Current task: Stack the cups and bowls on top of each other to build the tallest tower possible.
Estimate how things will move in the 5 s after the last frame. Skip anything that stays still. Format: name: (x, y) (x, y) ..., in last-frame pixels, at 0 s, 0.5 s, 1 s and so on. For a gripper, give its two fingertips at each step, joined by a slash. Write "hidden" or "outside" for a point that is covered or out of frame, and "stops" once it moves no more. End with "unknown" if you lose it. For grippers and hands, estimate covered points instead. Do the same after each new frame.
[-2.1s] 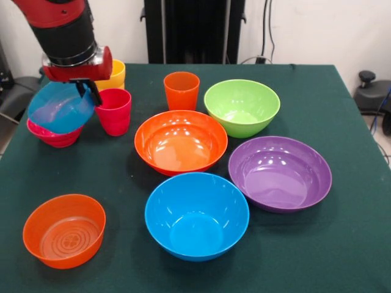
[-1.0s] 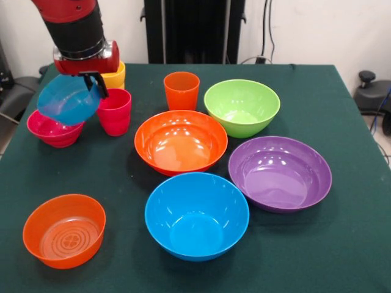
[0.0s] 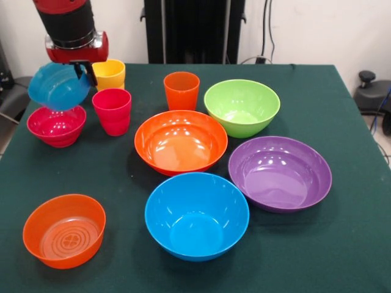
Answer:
translucent blue bowl: (59, 85) (56, 104) (59, 109) (58, 109) (57, 108) (46, 108) (24, 113) (6, 127) (1, 141) (0, 146) (0, 147)
pink bowl: (56, 125) (59, 124) (62, 124) (61, 123) (60, 123) (53, 121) (42, 118) (41, 118) (54, 113) (53, 112) (51, 114)
gripper: (93, 88)/(92, 88) (93, 88)/(73, 89) (93, 89)/(74, 90) (94, 91)/(74, 92) (65, 100)/(44, 99) (39, 112)/(19, 110) (17, 137)/outside (6, 154)/outside (7, 160)/outside (6, 163)/outside (6, 164)/outside

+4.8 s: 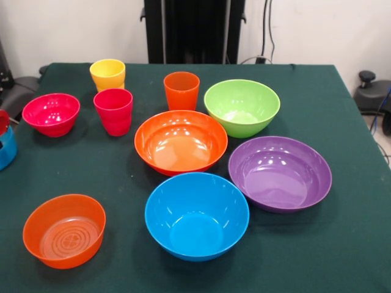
translucent blue bowl: (0, 146) (0, 148) (1, 154) (6, 163) (7, 166) stops
gripper: (5, 164)/outside (7, 165)/outside (11, 168)/outside (13, 183)/outside (23, 189)/outside (17, 162)/outside (4, 129)/outside (17, 134)/outside (21, 137)/outside (36, 149)/(9, 145) (45, 154)/(19, 151)

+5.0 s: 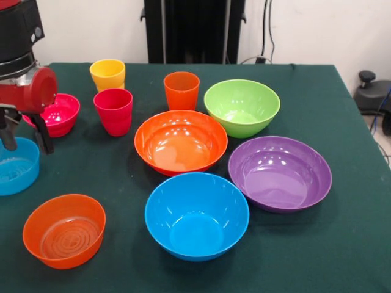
translucent blue bowl: (7, 166) (7, 166) (7, 166) (7, 166) (7, 166) (7, 166) (7, 166) (7, 166) (15, 150) (10, 151) (5, 153)
gripper: (45, 154)/(19, 151) (45, 158)/(20, 154) (53, 166)/(29, 163) (59, 166)/(34, 163) (65, 167)/(41, 164) (62, 166)/(39, 163) (57, 162)/(35, 159) (55, 156)/(33, 153) (57, 163)/(37, 160) (53, 163)/(39, 161) (41, 159)/(41, 159)

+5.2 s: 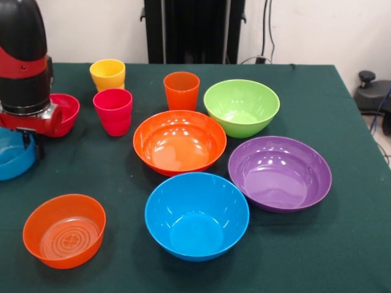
translucent blue bowl: (5, 152) (0, 142) (0, 119) (0, 112) (2, 110) (11, 103) (14, 103) (22, 103) (36, 104) (42, 101) (47, 89)
gripper: (40, 159)/(40, 159) (31, 147)/(31, 147) (21, 129)/(21, 129) (16, 125)/(16, 125) (34, 119)/(34, 119) (48, 110)/(48, 110) (50, 110)/(50, 110) (58, 110)/(58, 110) (76, 110)/(76, 110) (81, 108)/(81, 108) (87, 92)/(87, 92)

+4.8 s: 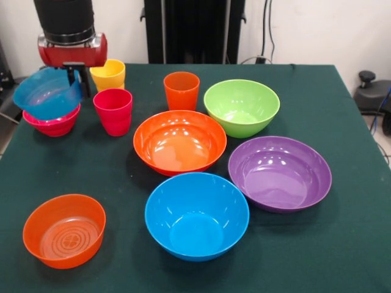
translucent blue bowl: (47, 93) (48, 83) (48, 76) (45, 82) (42, 87) (43, 80) (43, 67) (42, 61) (46, 64) (52, 70) (54, 75)
gripper: (86, 100)/(86, 100) (87, 82)/(87, 82) (88, 83)/(88, 83) (81, 93)/(81, 93) (82, 96)/(82, 96) (83, 89)/(83, 89) (81, 71)/(81, 71) (79, 68)/(79, 68) (82, 69)/(82, 69) (89, 75)/(89, 75) (92, 81)/(92, 81)

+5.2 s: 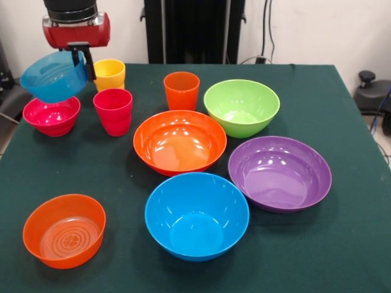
translucent blue bowl: (54, 76) (56, 79) (53, 83) (47, 82) (50, 88) (54, 92) (51, 91) (40, 87) (36, 87) stops
gripper: (91, 82)/(91, 82) (92, 84)/(92, 84) (90, 87)/(90, 87) (84, 87)/(84, 87) (83, 92)/(83, 92) (89, 96)/(89, 96) (87, 96)/(87, 96) (75, 93)/(75, 93) (72, 92)/(72, 92) stops

